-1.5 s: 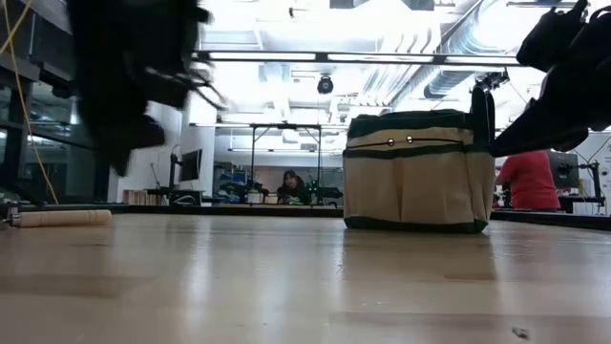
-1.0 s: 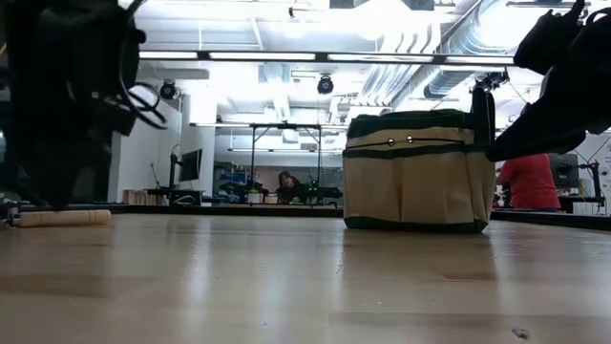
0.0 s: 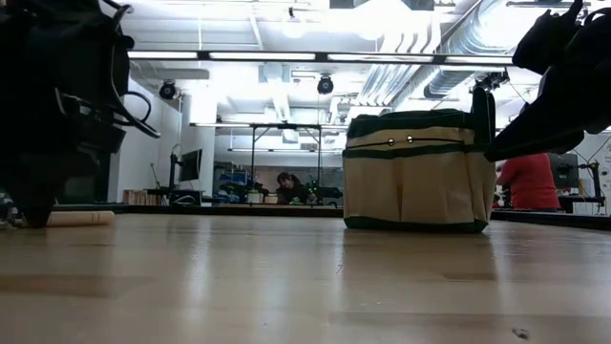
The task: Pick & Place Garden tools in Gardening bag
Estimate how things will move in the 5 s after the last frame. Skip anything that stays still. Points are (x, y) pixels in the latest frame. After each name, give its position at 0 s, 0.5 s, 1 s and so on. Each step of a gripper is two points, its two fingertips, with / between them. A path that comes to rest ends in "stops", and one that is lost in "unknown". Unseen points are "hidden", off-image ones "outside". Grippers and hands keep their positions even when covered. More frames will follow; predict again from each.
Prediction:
narrow wooden-handled trowel: (32, 219) (115, 182) (197, 145) (264, 110) (305, 76) (339, 57) (344, 63) (344, 64) stops
robot's left gripper: (19, 224)/(23, 228) (89, 201)/(92, 203) (210, 153)/(214, 152) (273, 108)/(277, 106) (308, 63)/(313, 61) (340, 45)/(347, 44) (340, 59)/(348, 59) (342, 58)/(348, 59) (342, 59)/(349, 60) (341, 61)/(348, 61) (338, 64)/(353, 67)
robot's right gripper: (493, 147)/(488, 156) (487, 130)/(481, 142) (487, 130)/(481, 142) (474, 107)/(468, 121) (441, 29)/(440, 51) (419, 24)/(419, 46) outside/(396, 15) (365, 0)/(373, 19) (357, 4)/(364, 23) (359, 13)/(361, 19) (359, 12)/(361, 18)

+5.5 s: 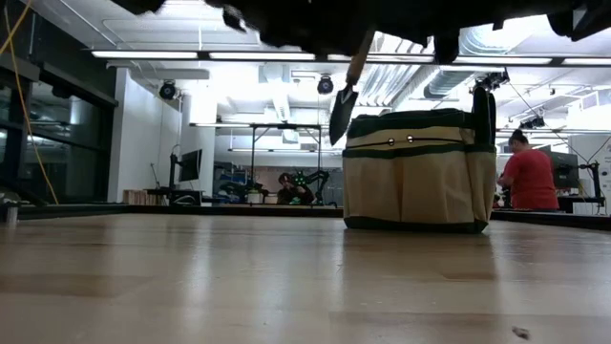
narrow wooden-handled trowel: (354, 74) (360, 67) (358, 80) (356, 93) (356, 95) (358, 90) (360, 85) (362, 87) (363, 90) (365, 102) (364, 115)
robot's left gripper: (331, 45)/(346, 49) (309, 66)/(319, 62) (266, 88)/(269, 76) (245, 94)/(244, 81) (244, 96)/(243, 83) (244, 96)/(243, 84) (244, 101)/(243, 88) (244, 101)/(243, 88) (244, 102)/(243, 89) stops
robot's right gripper: (364, 16)/(366, 21) outside/(372, 2) outside/(358, 0) (339, 25)/(339, 28) (343, 41)/(343, 41) (342, 33)/(343, 33) (345, 29)/(345, 29) (342, 19)/(342, 19) (344, 28)/(344, 29) (345, 43)/(346, 44) (342, 60)/(344, 61)

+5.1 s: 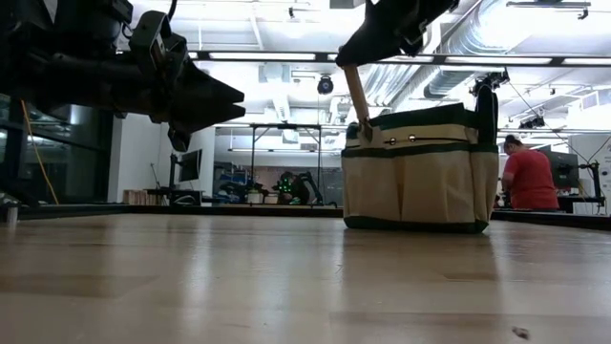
narrow wooden-handled trowel: (364, 118) (362, 137) (366, 142) (368, 144) (372, 147) (378, 146) (392, 142) (406, 148) (417, 152) (424, 152) (426, 150)
beige and green gardening bag: (420, 172) (420, 172) (423, 172) (425, 172) (427, 172) (430, 172) (439, 173) (449, 173) (458, 173) (464, 173) (464, 173)
robot's left gripper: (243, 107)/(242, 94) (242, 111)/(242, 99) (242, 113)/(241, 100) (241, 115)/(241, 102) (241, 116)/(240, 103) (241, 116)/(240, 103) stops
robot's right gripper: (341, 63)/(344, 65) (338, 84)/(341, 85) (341, 93)/(343, 93) (343, 92)/(345, 92) (345, 100)/(347, 100) (351, 104)/(353, 105) (366, 99)/(368, 100) (374, 108)/(376, 109) (385, 119)/(386, 120) (390, 121)/(391, 122) (405, 100)/(406, 102)

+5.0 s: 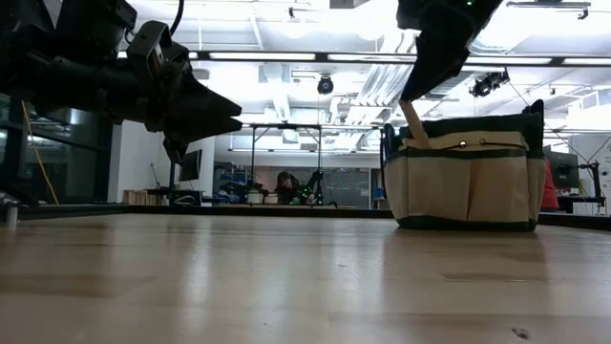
robot's right gripper: (405, 100)/(406, 102) (424, 100)/(425, 101) (396, 76)/(396, 76) (404, 100)/(404, 100) (431, 76)/(431, 76) (551, 50)/(550, 50) outside outside outside outside outside

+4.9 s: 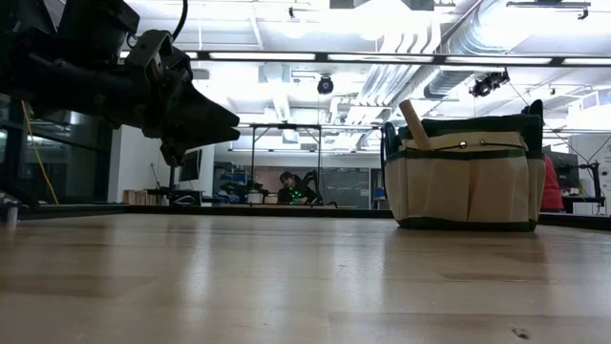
wide wooden-handled trowel: hidden hidden hidden hidden hidden hidden (520, 91) (461, 115) (408, 96) stops
robot's left gripper: (237, 130)/(237, 118) (237, 130)/(237, 118) (238, 129)/(237, 117) (237, 130)/(237, 118) (237, 131)/(237, 119) (237, 130)/(237, 118) (274, 81)/(271, 67) (311, 12)/(305, 6) (360, 48)/(359, 57) (398, 79)/(394, 104) (400, 104)/(395, 134)
robot's right gripper: outside outside outside outside outside outside (609, 143)/(595, 147) (531, 131)/(527, 140) (459, 108)/(458, 118) stops

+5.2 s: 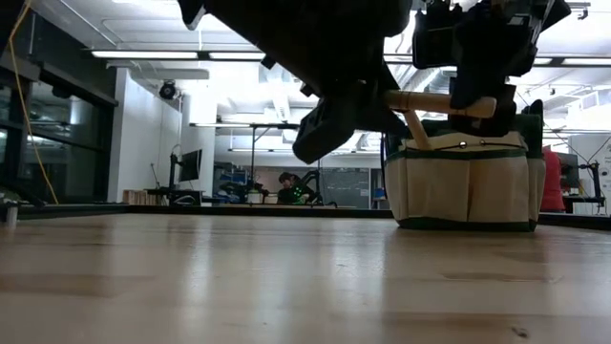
wide wooden-handled trowel: (406, 98) (383, 117) (359, 136) (336, 155) (341, 128) (365, 69) (390, 9) (391, 4) (383, 9) stops
robot's left gripper: (401, 111)/(398, 130) (396, 118)/(396, 126) (384, 130)/(383, 137) (336, 165)/(335, 172) (329, 156)/(330, 160) (385, 91)/(387, 92) outside outside outside stops
robot's right gripper: (456, 110)/(455, 120) (457, 111)/(456, 121) (490, 82)/(481, 116) (541, 129)/(525, 153) (525, 145)/(503, 154) (490, 46)/(471, 62) outside outside outside outside outside

